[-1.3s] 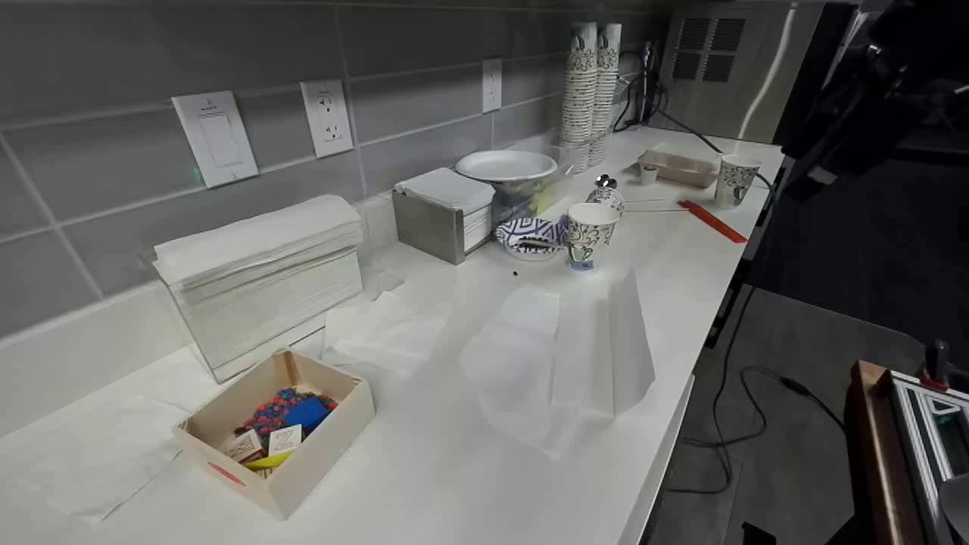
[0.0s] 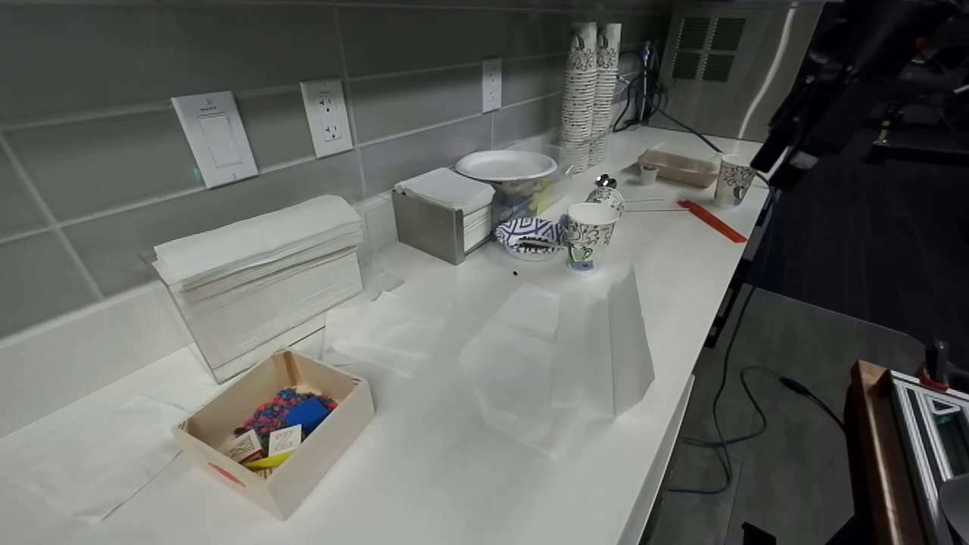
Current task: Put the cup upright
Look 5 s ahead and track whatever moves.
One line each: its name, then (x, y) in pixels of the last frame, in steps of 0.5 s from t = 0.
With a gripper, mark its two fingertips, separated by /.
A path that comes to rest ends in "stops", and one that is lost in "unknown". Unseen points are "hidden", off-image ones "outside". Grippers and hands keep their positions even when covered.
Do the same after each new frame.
gripper: (755, 173)/(774, 191) (697, 162)/(704, 161) (658, 152)/(661, 146) (657, 154)/(659, 148) (648, 156)/(650, 149) (646, 155)/(647, 148) (627, 169)/(626, 163) (619, 184)/(617, 178) (614, 197)/(610, 187) (603, 203)/(599, 192) (599, 188)/(598, 187)

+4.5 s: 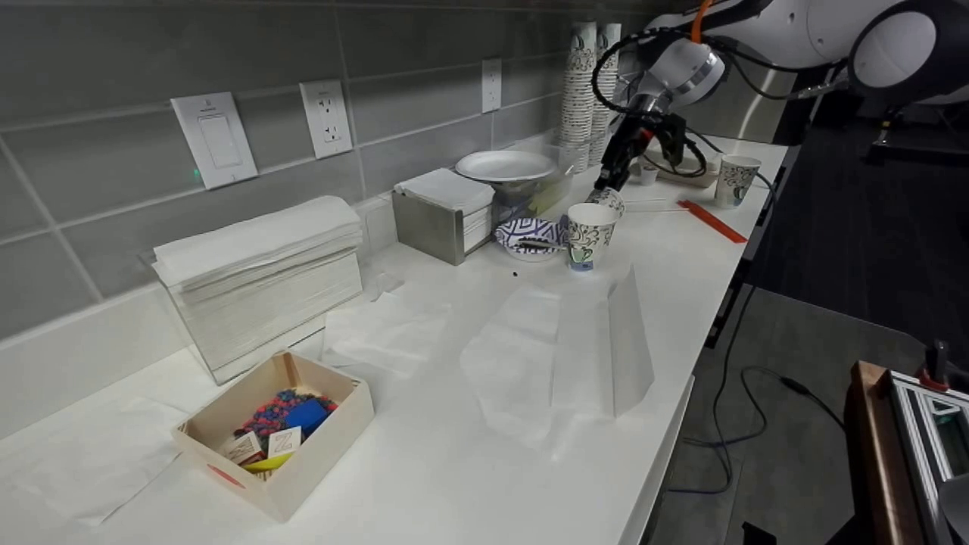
patterned paper cup: (601, 209) (599, 201) (604, 190) (624, 171) (630, 165) (637, 158) (640, 154) (643, 166) stops
gripper: (603, 204)/(600, 192) (598, 189)/(598, 188) (604, 175)/(604, 175) (628, 152)/(628, 151) (627, 151)/(626, 151) (636, 142)/(635, 142) (639, 139)/(639, 139) (642, 152)/(641, 152) (640, 158)/(638, 159) (646, 132)/(635, 140) (646, 116)/(628, 124)

